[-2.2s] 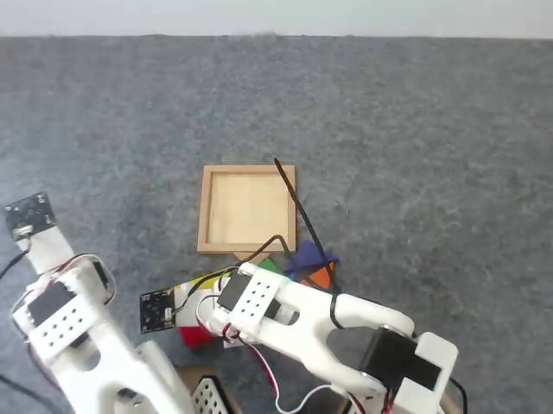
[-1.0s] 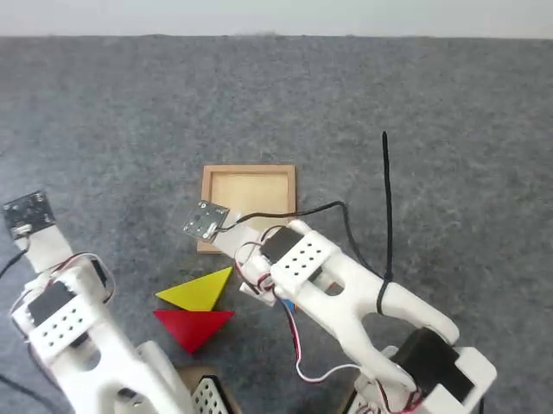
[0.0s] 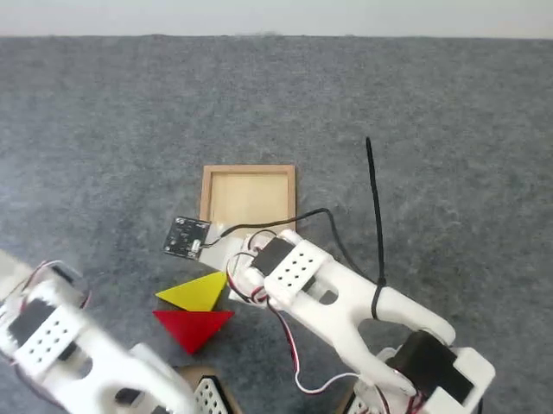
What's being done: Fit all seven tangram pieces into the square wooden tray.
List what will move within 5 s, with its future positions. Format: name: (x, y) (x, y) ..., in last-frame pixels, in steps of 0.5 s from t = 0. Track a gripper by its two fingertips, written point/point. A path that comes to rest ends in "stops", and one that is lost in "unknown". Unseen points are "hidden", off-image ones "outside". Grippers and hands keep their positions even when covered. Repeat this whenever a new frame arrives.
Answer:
large yellow triangle: (199, 292) (199, 292) hidden (199, 292) (199, 292) (199, 292) (198, 294) (198, 294) (197, 293) (195, 290) (183, 280)
large red triangle: (193, 326) (193, 326) (193, 326) (193, 326) (193, 326) (193, 326) (193, 331) (194, 334) stops
left gripper: (85, 310)/(76, 320) (39, 326)/(31, 337) (60, 332)/(49, 343) (78, 340)/(65, 349) (88, 241)/(73, 245) (194, 317)/(195, 278) (189, 332)/(191, 284) (197, 327)/(189, 284) (208, 318)/(188, 283) (214, 308)/(184, 280) (198, 297)/(170, 272)
right gripper: (263, 270)/(257, 287) (207, 278)/(206, 296) (197, 286)/(202, 303) (219, 248)/(223, 265) (386, 210)/(370, 221) (391, 229)/(373, 235) (391, 231)/(373, 237) (390, 232)/(372, 238) (388, 233)/(370, 239) stops

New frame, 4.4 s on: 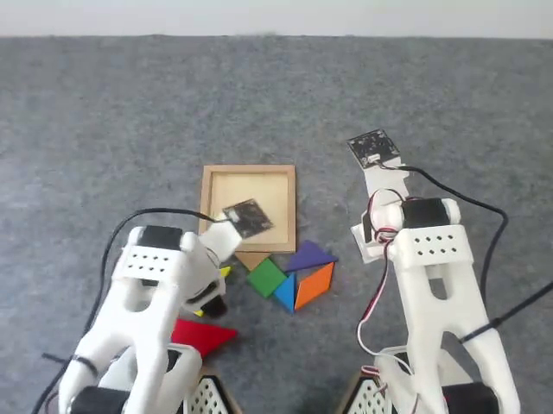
large yellow triangle: (197, 292) (186, 282) (174, 272) (162, 262) (159, 261) (158, 260) (158, 260) (158, 260) (157, 256) (155, 251) (148, 243)
left gripper: (218, 310)/(187, 282) (202, 300)/(173, 273) (185, 289)/(158, 265) (169, 278)/(144, 256) (162, 276)/(141, 258) (143, 286)/(134, 262) (144, 286)/(140, 255) (147, 283)/(144, 247) (149, 275)/(145, 242) (150, 265)/(147, 236) (149, 259)/(147, 229)
right gripper: (387, 234)/(369, 240) (386, 234)/(368, 240) (385, 234)/(367, 240) (384, 235)/(365, 241) (367, 244)/(350, 251) (363, 248)/(346, 256) stops

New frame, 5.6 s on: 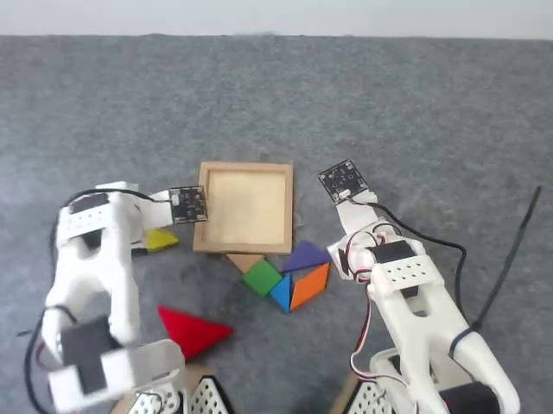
left gripper: (142, 252)/(143, 223) (139, 263)/(130, 232) (137, 273)/(117, 242) (139, 281)/(110, 250) (140, 273)/(106, 256) (113, 270)/(100, 260) (111, 255)/(102, 250) (119, 256)/(111, 247) (127, 260)/(119, 244) (131, 252)/(122, 237) (132, 234)/(121, 228)
right gripper: (362, 252)/(345, 260) (362, 252)/(345, 260) (362, 252)/(345, 260) (362, 252)/(345, 260) (362, 252)/(345, 260) (362, 252)/(345, 260) (362, 251)/(345, 259) (363, 248)/(345, 256) (359, 247)/(341, 255) (354, 247)/(337, 256) (350, 246)/(334, 256)

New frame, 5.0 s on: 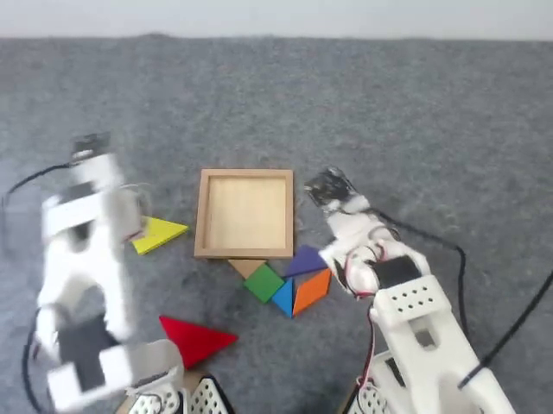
left gripper: (132, 234)/(121, 228) (40, 299)/(30, 305) (27, 323)/(19, 332) (42, 329)/(32, 339) (48, 331)/(38, 342) (49, 331)/(40, 342) stops
right gripper: (350, 246)/(334, 256) (242, 229)/(233, 249) (178, 224)/(176, 249) (158, 233)/(157, 260) (153, 224)/(147, 255) (164, 216)/(154, 248) (161, 216)/(169, 252) (157, 212)/(158, 248) (153, 211)/(147, 243) (178, 203)/(167, 234) (184, 204)/(178, 233)

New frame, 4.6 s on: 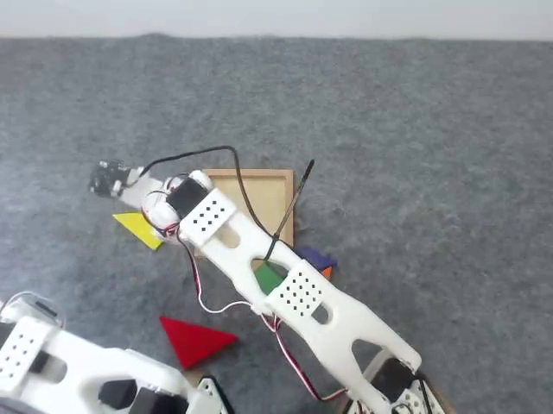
large yellow triangle: (151, 227) (151, 228) (151, 228) (154, 234) hidden hidden hidden (156, 238) hidden hidden hidden
right gripper: (184, 201)/(173, 232) (184, 204)/(179, 234) (152, 199)/(142, 229) (179, 194)/(168, 225) (171, 208)/(166, 240) (160, 226)/(160, 259) (157, 228)/(158, 261) (157, 230)/(158, 262) (158, 230)/(159, 261) stops

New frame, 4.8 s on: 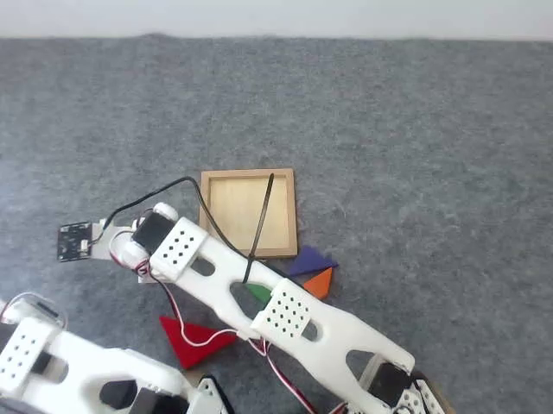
large yellow triangle: hidden hidden hidden hidden (144, 221) (215, 146) (248, 163) (275, 185) hidden hidden hidden
left gripper: (52, 330)/(42, 341) (52, 330)/(42, 341) (52, 330)/(42, 341) (52, 330)/(42, 341) (52, 330)/(42, 341) (58, 328)/(48, 338) (74, 321)/(64, 331) (87, 315)/(77, 324) (88, 314)/(78, 323) (95, 310)/(84, 319) (110, 291)/(98, 292)
right gripper: (158, 230)/(161, 258) (159, 230)/(162, 256) (160, 230)/(162, 254) (160, 229)/(161, 251) (156, 213)/(152, 234) (226, 141)/(221, 163) (261, 158)/(257, 179) (289, 179)/(287, 201) (283, 191)/(281, 212) (267, 195)/(266, 216) (263, 197)/(262, 218)

